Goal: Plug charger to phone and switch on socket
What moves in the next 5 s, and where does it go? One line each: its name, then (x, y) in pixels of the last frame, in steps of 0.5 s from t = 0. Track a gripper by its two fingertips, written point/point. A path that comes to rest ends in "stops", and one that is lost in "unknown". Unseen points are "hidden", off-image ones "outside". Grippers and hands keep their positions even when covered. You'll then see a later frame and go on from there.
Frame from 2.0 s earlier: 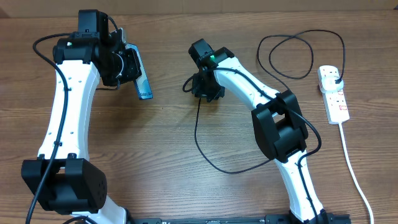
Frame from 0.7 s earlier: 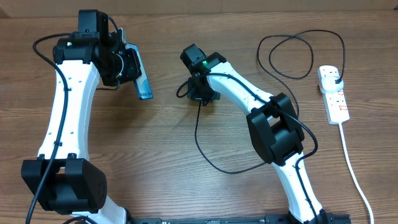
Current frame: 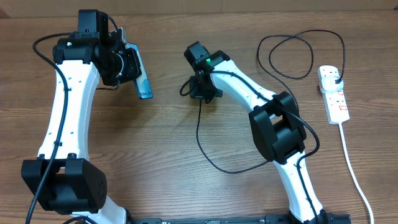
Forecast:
blue-screen smartphone: (138, 71) (147, 32) (144, 36) (134, 64) (133, 70) (133, 70) (133, 70) (133, 70) (142, 56) (160, 22) (162, 25)
robot's left gripper: (139, 73)/(140, 73) (151, 25)/(151, 25) (150, 18)/(150, 18) (134, 68)/(134, 67) (133, 72)/(134, 72) (133, 72)/(134, 72) (133, 73)/(134, 72) (133, 73)/(134, 72) (139, 68)/(139, 68) (160, 18)/(160, 18) (162, 23)/(162, 23)
robot's right gripper: (203, 95)/(203, 95) (188, 86)/(188, 86) (192, 84)/(203, 83) (195, 82)/(224, 82) (190, 76)/(208, 77) (194, 88)/(206, 88) (200, 91)/(203, 91) (202, 92)/(203, 92) (201, 88)/(201, 88) (195, 81)/(195, 81) (185, 81)/(185, 81)

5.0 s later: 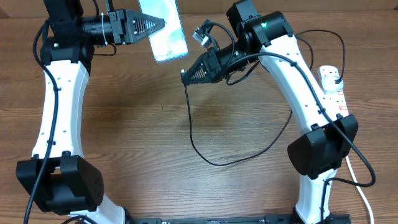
robot's left gripper: (162, 23)/(162, 23) (167, 27)/(167, 27) stops
robot's right gripper: (185, 81)/(185, 81) (183, 80)/(183, 80) (179, 80)/(179, 80) (178, 78)/(178, 78) (177, 78)/(177, 78) (177, 76)/(177, 76) (178, 77)/(178, 77) stops

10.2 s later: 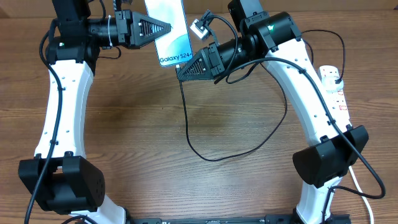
robot's right gripper: (180, 77)/(180, 77) (180, 77)/(180, 77) (180, 77)/(180, 77) (180, 77)/(180, 77) (179, 75)/(179, 75) (179, 74)/(179, 74) (180, 73)/(180, 73) (183, 70)/(183, 70) (184, 69)/(184, 69) (183, 68)/(183, 68) (179, 67)/(179, 67)

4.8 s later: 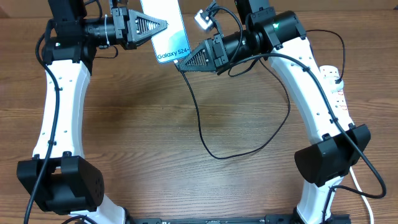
blue-screen smartphone: (164, 26) (162, 26) (150, 32) (130, 54) (114, 86) (114, 103) (115, 112) stops
black charging cable: (279, 82) (279, 82) (278, 84) (277, 85) (277, 85) (277, 85) (277, 85) (277, 85) (277, 85) (279, 86) (290, 86)
robot's left gripper: (167, 26)/(167, 26) (164, 24)/(164, 24) (162, 23)/(162, 23) (130, 69)/(131, 69) (109, 95)/(110, 95) (113, 113)/(114, 113) (116, 112)/(117, 112) stops
robot's right gripper: (181, 67)/(181, 67) (178, 65)/(178, 65) (179, 67)/(179, 67) (190, 80)/(217, 80) (170, 96)/(196, 93) (166, 96)/(189, 92) (159, 98)/(175, 95) (169, 107)/(173, 106) (164, 114)/(172, 112) (180, 125)/(180, 125) (208, 135)/(208, 135)

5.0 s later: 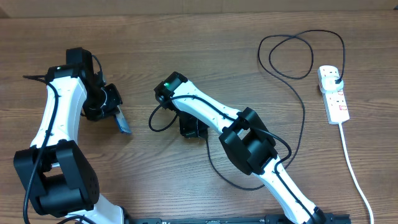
blue-screen smartphone: (117, 110) (118, 109) (118, 108) (121, 107) (124, 106) (124, 106) (124, 106) (124, 106) (132, 101) (137, 98) (138, 98)
robot's left gripper: (117, 112)/(118, 112) (118, 112)/(118, 112) (120, 110)/(120, 110) (125, 108)/(125, 108) (125, 107)/(126, 107) (125, 107)/(126, 107) (125, 108)/(126, 107) (125, 108)/(126, 108) (134, 102)/(134, 101) (139, 99)/(139, 99) (139, 99)/(139, 99)
robot's right gripper: (208, 135)/(208, 135) (219, 149)/(219, 149) (208, 127)/(238, 125) (195, 126)/(210, 123) (200, 135)/(211, 132) (197, 134)/(208, 130) (198, 134)/(204, 132) (199, 132)/(202, 131) (201, 129)/(201, 129) (193, 131)/(205, 127) (191, 130)/(201, 126)

